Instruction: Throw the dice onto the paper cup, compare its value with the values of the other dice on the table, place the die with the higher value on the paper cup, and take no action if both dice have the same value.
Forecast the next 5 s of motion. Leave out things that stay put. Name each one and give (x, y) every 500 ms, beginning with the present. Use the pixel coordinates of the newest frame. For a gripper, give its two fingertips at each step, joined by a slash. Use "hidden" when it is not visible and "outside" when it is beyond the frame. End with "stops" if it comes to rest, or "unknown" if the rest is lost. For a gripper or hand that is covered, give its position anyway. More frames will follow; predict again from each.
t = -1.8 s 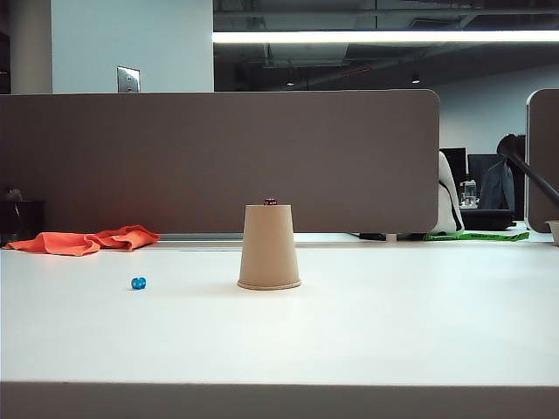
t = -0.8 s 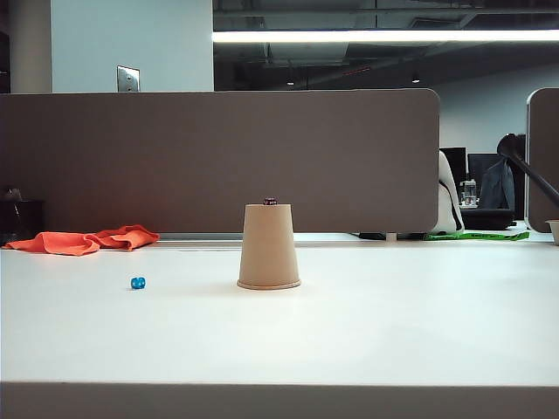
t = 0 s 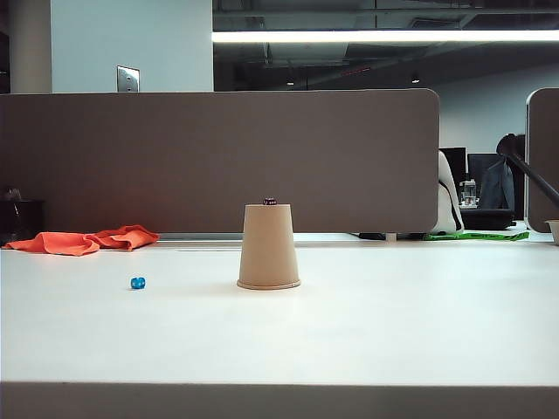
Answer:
robot's left gripper: outside outside (14, 148)/(14, 148) (26, 150)/(27, 150) stops
robot's right gripper: outside (433, 47)/(434, 47) (340, 94)/(341, 94) (291, 151)/(304, 153) (271, 184)/(291, 184) (259, 184)/(283, 184) (264, 196)/(289, 194) (261, 202)/(288, 199) (257, 202)/(284, 199) (258, 206)/(283, 203) (264, 205)/(277, 204)

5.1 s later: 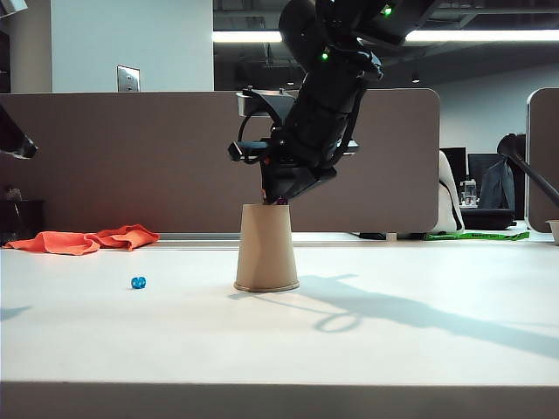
robot's right gripper: (264, 205)/(276, 204) (268, 176)/(279, 175) (261, 188)/(287, 187) (264, 194)/(291, 193) (264, 205)/(291, 203) (265, 206)/(285, 205) (267, 206)/(281, 205) (266, 199)/(276, 199) (265, 183)/(285, 183) (261, 196)/(284, 197) (265, 206)/(286, 206)

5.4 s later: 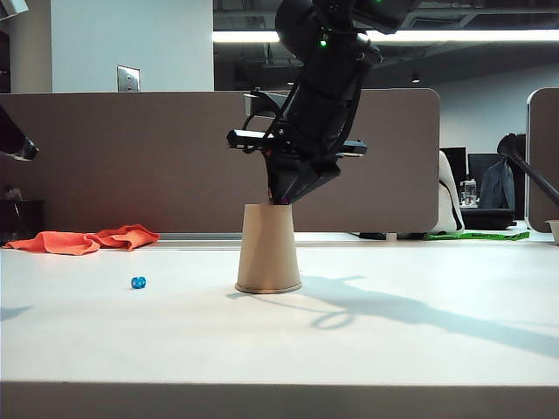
purple die: (283, 202) (279, 190) (277, 185) (280, 196) (279, 203) (278, 203) (277, 203) (276, 202) (279, 190) (311, 183) (340, 199)
brown paper cup: (268, 250) (264, 237) (263, 231) (268, 243) (270, 249) stops
robot's right gripper: (270, 206)/(281, 206) (270, 202)/(278, 202) (267, 188)/(274, 188) (266, 194)/(278, 195) (267, 200)/(279, 200) (259, 201)/(275, 201) (258, 209)/(274, 209) (262, 209)/(269, 209) (263, 189)/(271, 190) (304, 182)/(311, 181) (333, 207)/(340, 206)

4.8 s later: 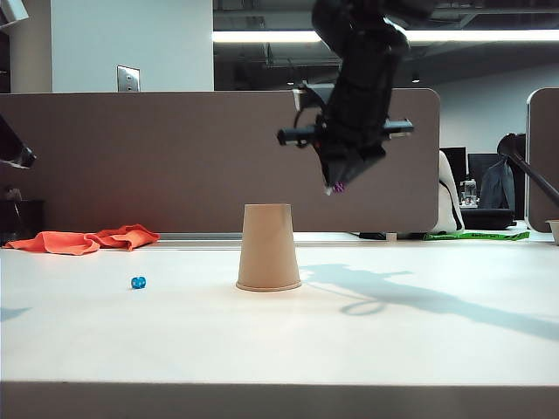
purple die: (338, 187) (342, 210) (345, 223) (350, 231) (360, 248) (377, 273) (387, 273) stops
robot's left gripper: (27, 159)/(28, 159) (27, 159)/(28, 159) (27, 159)/(28, 159) (27, 159)/(28, 159) (27, 159)/(28, 159) (27, 160)/(28, 160) (27, 160)/(28, 160) (27, 160)/(28, 160) (27, 160)/(28, 160) (43, 171)/(44, 171) (96, 211)/(98, 211)
robot's right gripper: (327, 189)/(334, 188) (331, 214)/(338, 213) (326, 229)/(341, 228) (321, 229)/(345, 227) (310, 229)/(358, 224) (319, 228)/(352, 225) (349, 235)/(349, 235) (364, 236)/(364, 236) (401, 168)/(402, 168) (419, 167)/(420, 167) (414, 162)/(415, 162)

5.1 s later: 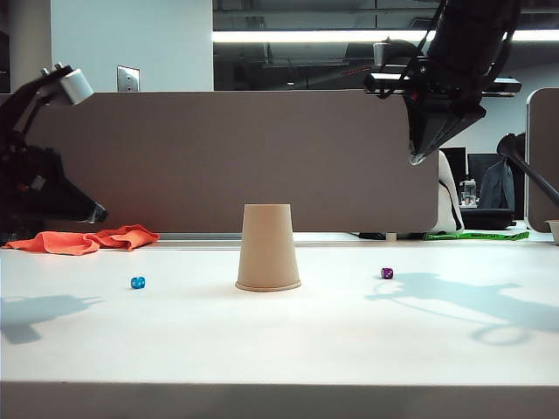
robot's left gripper: (98, 212)/(105, 215) (110, 230)/(118, 234) (122, 244)/(130, 250) (127, 253)/(135, 261) (127, 247)/(135, 255) (134, 250)/(143, 257) (135, 278)/(144, 285) (136, 272)/(145, 279) (145, 271)/(153, 277) (144, 276)/(152, 283) (146, 278)/(155, 285)

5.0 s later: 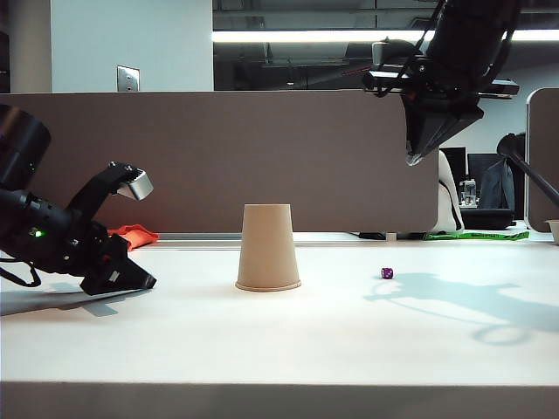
robot's left gripper: (146, 278)/(155, 285) (149, 280)/(153, 283) (174, 178)/(177, 178) (257, 133)/(259, 134) (270, 165)/(273, 166) (270, 183)/(273, 183) (269, 190)/(272, 191) (267, 187)/(271, 188) (266, 186)/(273, 188) (255, 164)/(255, 164) (156, 114)/(157, 114)
robot's right gripper: (409, 161)/(410, 161) (409, 161)/(410, 161) (409, 160)/(409, 160) (408, 159)/(409, 159) (408, 159)/(409, 159) (407, 159)/(408, 159) (407, 158)/(408, 158) (407, 158)/(408, 158) (408, 160)/(409, 160) (406, 154)/(407, 154) (483, 84)/(484, 84)

